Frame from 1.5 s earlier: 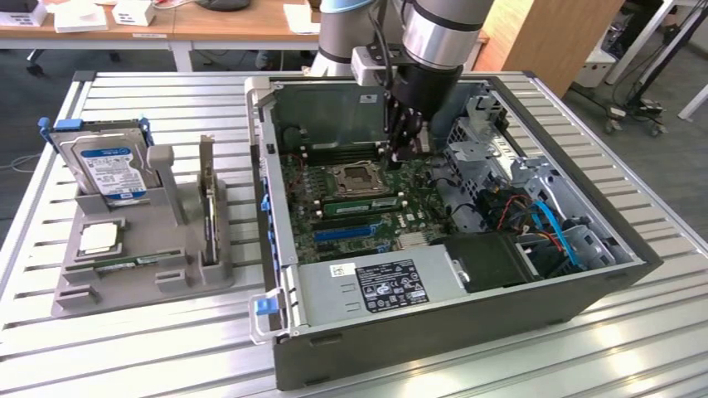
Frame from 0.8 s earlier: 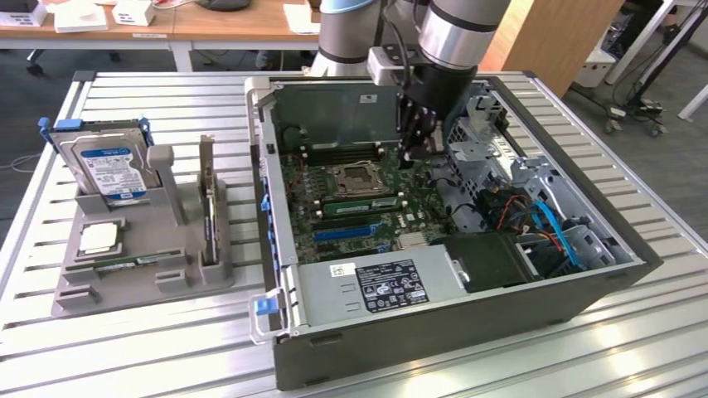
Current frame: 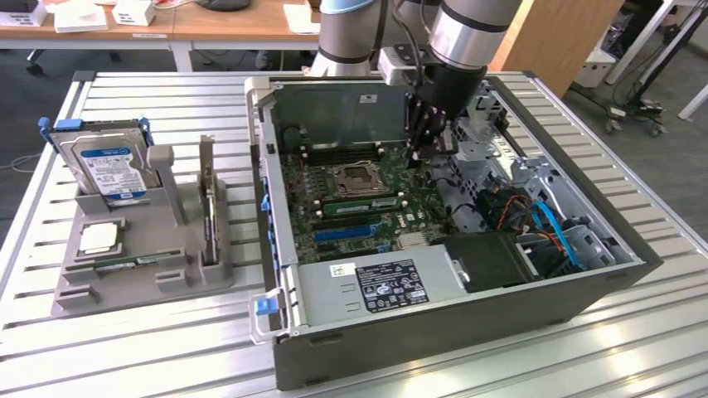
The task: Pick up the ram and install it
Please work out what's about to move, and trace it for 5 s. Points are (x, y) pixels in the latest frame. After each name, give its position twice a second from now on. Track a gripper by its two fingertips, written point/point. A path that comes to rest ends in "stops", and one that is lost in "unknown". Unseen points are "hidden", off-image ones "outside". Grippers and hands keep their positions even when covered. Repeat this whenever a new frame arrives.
gripper: (410, 165)/(410, 165) (410, 166)/(410, 166) (408, 170)/(409, 170) (407, 173)/(407, 173) (407, 176)/(407, 176) (406, 179)/(406, 179) (405, 181)/(405, 181) stops

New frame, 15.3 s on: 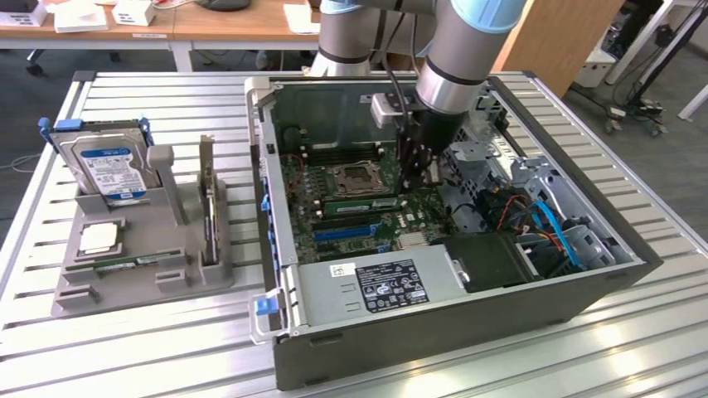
gripper: (402, 191)/(402, 191) (403, 188)/(403, 188) (403, 188)/(403, 188) (400, 188)/(400, 188) (394, 188)/(394, 189) (387, 189)/(387, 189) (379, 190)/(379, 190) (371, 190)/(371, 191) (363, 191)/(363, 191) (356, 192)/(356, 192) (349, 193)/(349, 193)

